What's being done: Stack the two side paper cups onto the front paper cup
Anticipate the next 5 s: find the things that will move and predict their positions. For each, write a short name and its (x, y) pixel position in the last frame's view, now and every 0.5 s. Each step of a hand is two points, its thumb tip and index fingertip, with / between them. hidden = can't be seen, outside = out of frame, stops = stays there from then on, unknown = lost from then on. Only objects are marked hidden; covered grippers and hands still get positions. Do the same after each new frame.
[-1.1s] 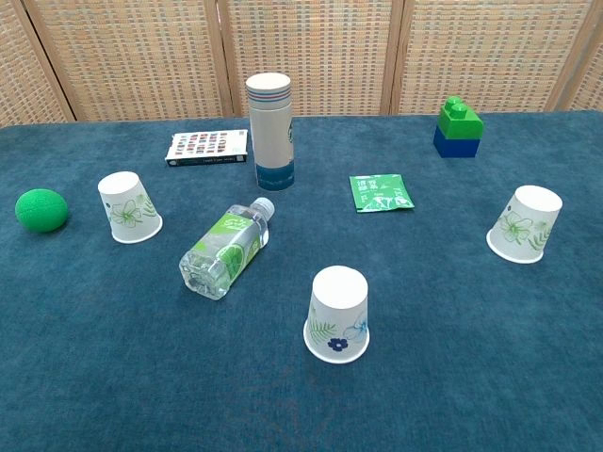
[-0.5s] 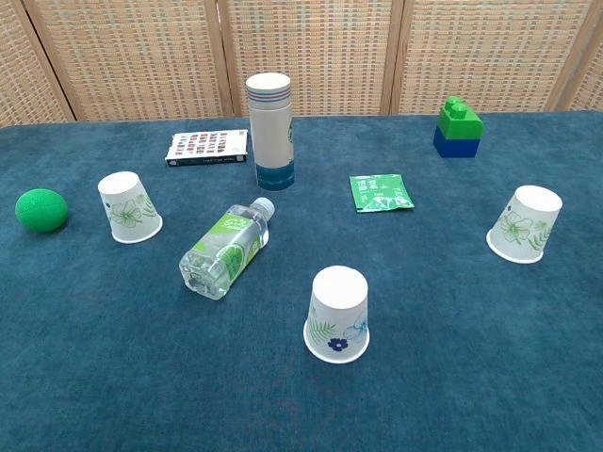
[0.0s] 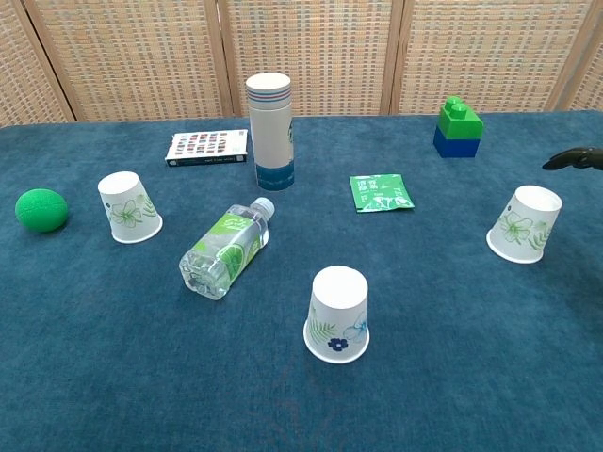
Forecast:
white paper cup with green flowers: (524, 224) (524, 224) (524, 224) (524, 223) (490, 208) (386, 201) (342, 250) (334, 256) (339, 280) (337, 310) (337, 310)
right robot hand: (601, 260)/(543, 168) (568, 253)/(519, 173) (563, 241)/(527, 187) (546, 229)/(530, 187) (515, 215)/(495, 168) (418, 207)/(387, 148) (373, 254)/(335, 197) (362, 259)/(329, 202) (384, 259)/(332, 178) (413, 248)/(329, 123) outside

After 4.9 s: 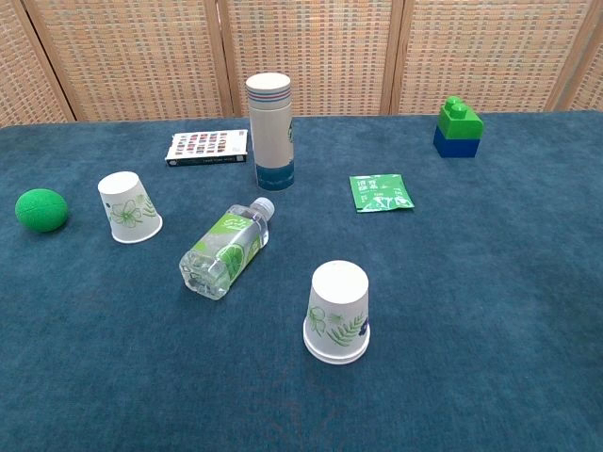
white paper cup with green flowers: (129, 207) (129, 207) (129, 207) (133, 205) (134, 203) (140, 142) (240, 182) (298, 219) (334, 246) (340, 270) (338, 304)
left robot hand: outside (39, 205)/(82, 107) (89, 209)/(122, 146) (116, 205)/(134, 172) (121, 202)/(135, 172) (120, 141)/(137, 102) (200, 178)/(249, 121) (266, 214)/(312, 162) (306, 242)/(350, 192) (305, 255)/(383, 174) (231, 188)/(298, 58)

